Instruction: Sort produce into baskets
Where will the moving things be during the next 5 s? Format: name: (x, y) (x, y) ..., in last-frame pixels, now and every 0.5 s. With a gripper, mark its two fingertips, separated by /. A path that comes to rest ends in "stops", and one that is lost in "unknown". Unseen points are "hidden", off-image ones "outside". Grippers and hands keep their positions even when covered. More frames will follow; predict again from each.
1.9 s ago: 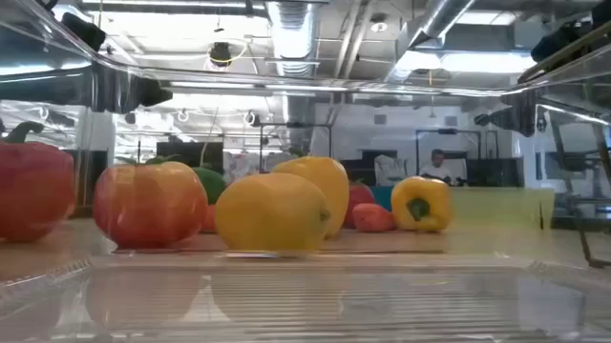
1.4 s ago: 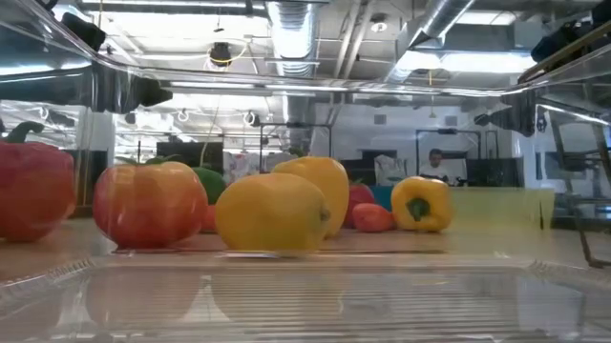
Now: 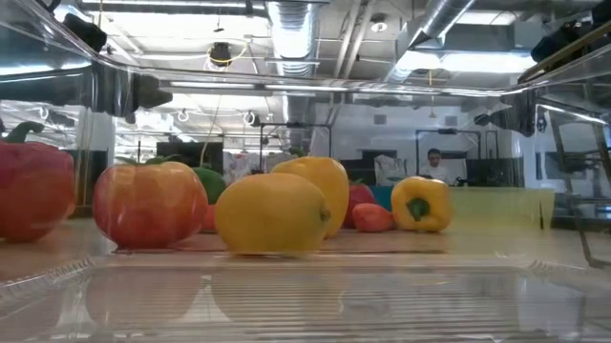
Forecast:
green lime: (201, 193) (201, 193) (201, 193) (201, 193) (201, 193) (201, 193) (201, 194) (208, 164) (280, 79) (300, 136) hidden
left gripper: (173, 95)/(170, 97) (167, 54)/(163, 56) (184, 42)/(172, 57) (202, 104)/(205, 102) (194, 173)/(211, 161) (189, 199)/(208, 187) (193, 202)/(207, 192) (220, 158)/(208, 152) (291, 66)/(267, 72) (312, 128)/(287, 131) (314, 170)/(290, 170)

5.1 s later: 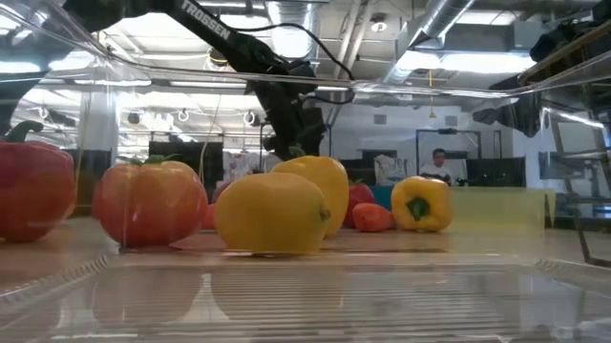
left gripper: (313, 177)/(290, 177) (313, 177)/(290, 177) (315, 177)/(286, 177) (317, 166)/(291, 161) (304, 138)/(298, 131) (292, 110)/(304, 100) (283, 109)/(298, 98) (284, 107)/(297, 96) (288, 103)/(302, 92) stops
right gripper: (473, 116)/(475, 118) (473, 116)/(475, 118) (473, 116)/(475, 118) (472, 108)/(475, 110) (448, 96)/(460, 98) (425, 85)/(444, 87) (406, 125)/(428, 131) (401, 153)/(439, 165) (399, 179)/(446, 193) (392, 188)/(436, 201) (392, 188)/(432, 201)

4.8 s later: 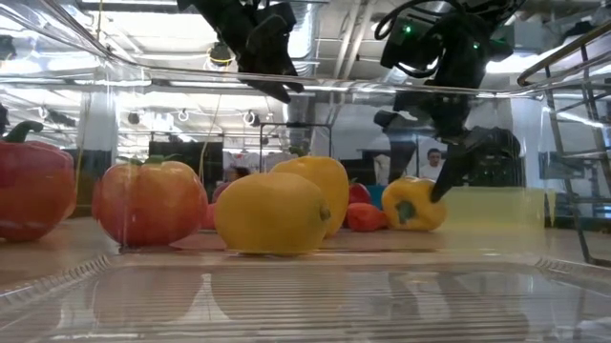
yellow bell pepper: (413, 204) (413, 204) (417, 188) (373, 139) (374, 165) (370, 180) (364, 193) hidden hidden hidden hidden
left gripper: (289, 103)/(304, 91) (287, 104)/(303, 91) (287, 104)/(303, 91) (287, 104)/(303, 91) (288, 103)/(303, 91) (283, 107)/(298, 94) (277, 111)/(292, 99) (269, 142)/(279, 129) (260, 178)/(264, 164) (253, 196)/(257, 183) (246, 210)/(251, 198)
right gripper: (391, 189)/(432, 201) (393, 188)/(431, 200) (399, 168)/(433, 182) (367, 120)/(379, 136) (367, 152)/(373, 166) (366, 161)/(371, 172) (364, 164)/(371, 172) stops

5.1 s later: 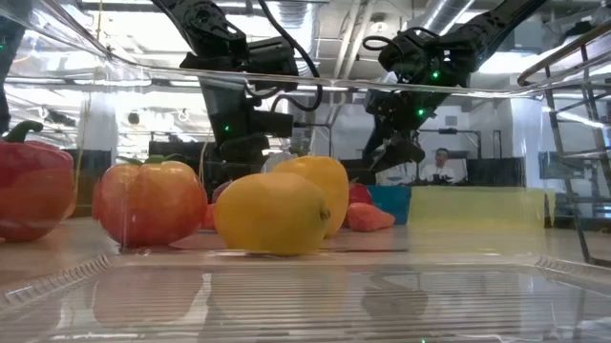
red tomato: hidden (264, 177) (322, 71) hidden hidden (274, 2) (387, 176) (506, 183) (571, 188) (535, 191) (523, 192)
left gripper: (246, 210)/(251, 198) (266, 173)/(260, 167) (331, 54)/(298, 65) outside outside (310, 0)/(218, 29) (304, 25)/(224, 31) (292, 47)/(256, 46) (284, 86)/(275, 81) (280, 128)/(275, 124) (280, 134)/(275, 131)
right gripper: (363, 165)/(370, 172) (363, 165)/(370, 172) (363, 165)/(370, 172) (363, 165)/(370, 172) (363, 165)/(370, 172) (363, 165)/(370, 172) (363, 165)/(370, 172) (366, 167)/(372, 175) (365, 168)/(373, 177) (356, 155)/(369, 163) (343, 147)/(361, 153)

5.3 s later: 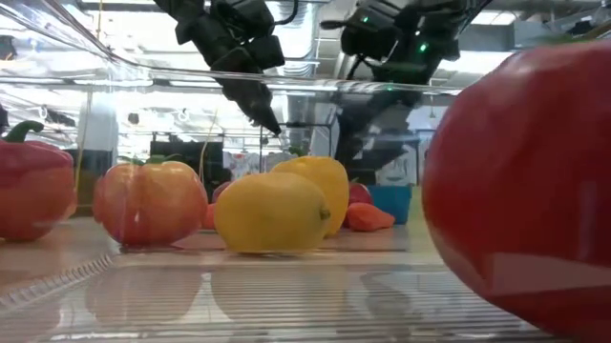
red tomato: (565, 191) (545, 194) (536, 195) (531, 195) (527, 195) (528, 195) (536, 194) (556, 179) (510, 178) (524, 177) (527, 177)
red tomato: (350, 204) (350, 204) (353, 201) (363, 121) hidden hidden (516, 33) hidden hidden hidden hidden
left gripper: (281, 134)/(276, 131) (281, 134)/(277, 131) (278, 136)/(273, 133) (272, 140)/(267, 137) (271, 141)/(266, 137) (273, 139)/(268, 135) (275, 138)/(271, 135) (267, 143)/(263, 138) (253, 156)/(253, 148) (217, 201)/(233, 188) (195, 222)/(214, 212)
right gripper: (337, 167)/(359, 173) (334, 189)/(362, 193) (336, 196)/(365, 199) (346, 114)/(371, 114) outside outside (425, 62)/(584, 39) (420, 71)/(601, 48) (427, 47)/(563, 30) (391, 31)/(462, 32) (351, 62)/(380, 45)

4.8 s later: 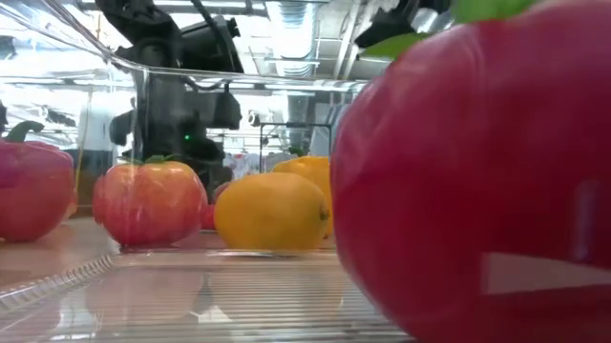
red tomato: (516, 177) (537, 177) stops
orange carrot: (243, 216) (243, 216) (247, 202) (269, 143) (293, 108) (303, 96) (306, 97) (309, 98) (340, 77) (411, 23) (516, 0)
left gripper: (196, 219)/(218, 208) (195, 224)/(210, 215) (207, 211)/(214, 203) (245, 154)/(241, 145) (273, 119)/(267, 111) (285, 106)/(278, 98) (285, 107)/(279, 98) (284, 109)/(279, 97) (283, 113)/(279, 101) (283, 119)/(278, 112) (284, 122)/(278, 116)
right gripper: (355, 43)/(396, 52) (348, 82)/(361, 41) (347, 81)/(347, 55) (331, 79)/(330, 58) (337, 81)/(323, 66) (338, 81)/(323, 74) (339, 81)/(327, 78) (340, 80)/(332, 79) (367, 62)/(364, 62) (432, 18)/(438, 18) outside

